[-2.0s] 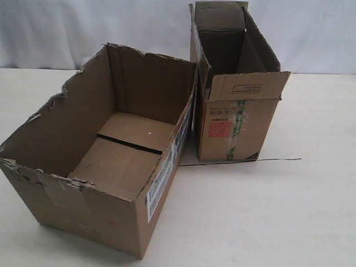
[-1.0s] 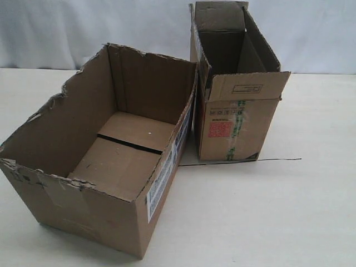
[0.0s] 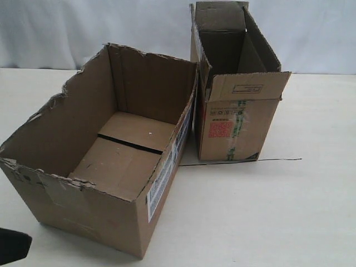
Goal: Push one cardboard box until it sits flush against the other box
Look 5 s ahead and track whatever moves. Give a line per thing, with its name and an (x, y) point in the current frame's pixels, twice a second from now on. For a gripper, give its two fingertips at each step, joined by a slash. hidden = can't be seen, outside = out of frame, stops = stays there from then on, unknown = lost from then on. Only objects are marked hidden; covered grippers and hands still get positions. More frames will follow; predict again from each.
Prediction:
wide torn cardboard box: (106, 151) (106, 151) (108, 146) (110, 129) (112, 125) (123, 114) (134, 103) (138, 91) (139, 87) stops
robot's left gripper: (33, 237)/(33, 237) (64, 228)/(64, 228) (99, 183)/(99, 183) (98, 143)/(98, 143) (89, 190)/(89, 190) (112, 196)/(112, 196) (143, 132)/(143, 132) (154, 113)/(154, 113) (162, 108)/(162, 108) (26, 47)/(26, 47) (67, 59)/(67, 59)

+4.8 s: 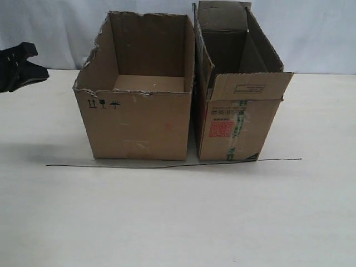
wide torn cardboard box: (139, 87) (142, 87) (144, 87) (147, 87) (147, 87) (147, 87) (149, 87) stops
narrow cardboard box with red label: (236, 84) (238, 84) (239, 84) (240, 84) (240, 84) (240, 84) (242, 84) (244, 84) stops
robot's left gripper: (53, 64)/(53, 64) (81, 61)/(81, 61) (106, 69)/(106, 69) (97, 67)/(97, 67) (84, 64)/(84, 64) (85, 92)/(85, 92) (93, 83)/(93, 83) (107, 85)/(107, 85) (65, 73)/(65, 73) outside outside

